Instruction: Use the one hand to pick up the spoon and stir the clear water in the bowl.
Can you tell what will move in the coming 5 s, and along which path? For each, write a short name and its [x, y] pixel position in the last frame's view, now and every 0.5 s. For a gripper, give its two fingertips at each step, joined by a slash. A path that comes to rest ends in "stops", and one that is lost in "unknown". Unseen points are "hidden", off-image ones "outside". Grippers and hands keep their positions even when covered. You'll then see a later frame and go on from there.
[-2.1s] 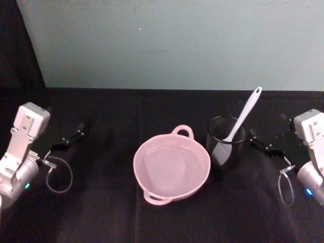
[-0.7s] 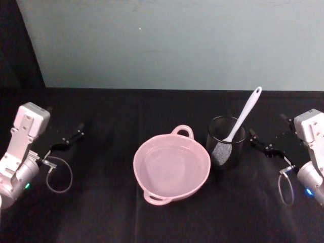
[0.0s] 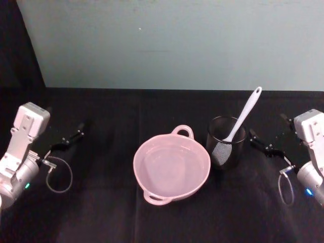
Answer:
white silicone spatula: [236, 127] [236, 127] [236, 127] [236, 127] [236, 127] [236, 127] [236, 127] [236, 126] [236, 120] [236, 109] [237, 90]
robot's right gripper: [253, 134]/[282, 119] [253, 134]/[282, 119] [259, 132]/[289, 119] [270, 114]/[295, 115] [253, 104]/[269, 111] [246, 98]/[256, 105] [246, 97]/[254, 102] [248, 99]/[252, 101] [248, 97]/[250, 97] [242, 69]/[245, 68] [242, 51]/[245, 49]

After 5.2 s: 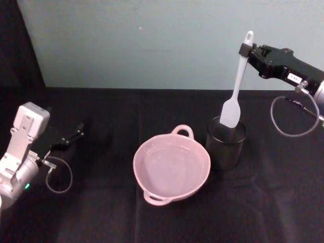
white silicone spatula: [238, 83] [215, 91] [189, 102] [171, 124] [164, 139] [166, 130] [179, 134] [163, 138] [163, 129] [163, 127] [159, 129]
robot's right gripper: [242, 52]/[245, 50] [240, 53]/[243, 51] [185, 74]/[188, 71] [167, 103]/[169, 100] [155, 119]/[157, 116] [165, 103]/[167, 100] [181, 107]/[184, 104] [153, 121]/[155, 117] [154, 107]/[156, 104] [181, 100]/[184, 97] [160, 119]/[162, 115]

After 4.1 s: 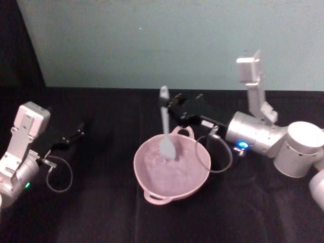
white silicone spatula: [166, 126] [162, 127] [159, 129] [155, 131] [180, 126] [173, 138] [155, 142] [179, 128] [175, 135] [155, 144] [164, 133]
robot's right gripper: [161, 103]/[164, 100] [181, 103]/[183, 100] [152, 120]/[155, 117] [150, 107]/[153, 104] [182, 102]/[185, 99] [167, 119]/[169, 115] [144, 119]/[147, 116] [176, 100]/[179, 98] [179, 108]/[181, 105] [143, 128]/[146, 124] [158, 108]/[160, 105]

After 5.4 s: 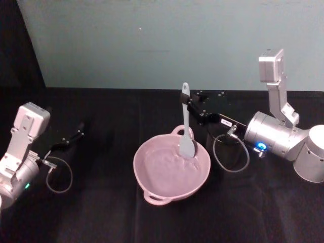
white silicone spatula: [186, 122] [176, 139] [152, 145] [163, 129] [171, 134] [170, 133] [162, 129] [157, 135] [152, 144] [150, 145] [154, 134]
robot's right gripper: [182, 99]/[185, 96] [168, 119]/[171, 116] [142, 124]/[144, 120] [155, 105]/[157, 102] [177, 103]/[180, 100] [142, 123]/[145, 119] [144, 109]/[147, 106] [179, 94]/[182, 92] [160, 118]/[162, 115] [134, 124]/[136, 121] [145, 113]/[147, 110]

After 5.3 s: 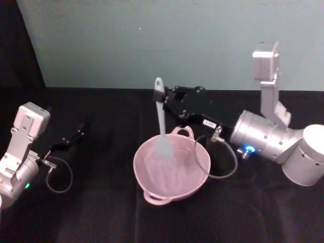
white silicone spatula: [161, 121] [186, 98] [214, 90] [236, 96] [233, 109] [229, 121] [230, 124] [233, 124] stops
robot's right gripper: [157, 95]/[160, 92] [180, 71]/[183, 68] [225, 58]/[228, 56] [242, 67]/[245, 65] [236, 83]/[239, 81] [235, 94]/[238, 93] [237, 96]/[239, 96] [234, 104]/[241, 102] [235, 118]/[250, 116] [245, 111]/[261, 107] [267, 121]/[290, 113]

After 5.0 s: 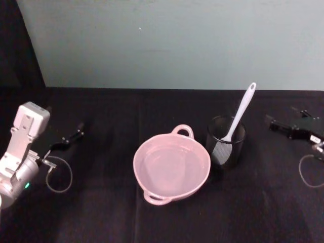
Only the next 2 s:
robot's right gripper: [267, 121]/[290, 113] [257, 129]/[281, 116] stops

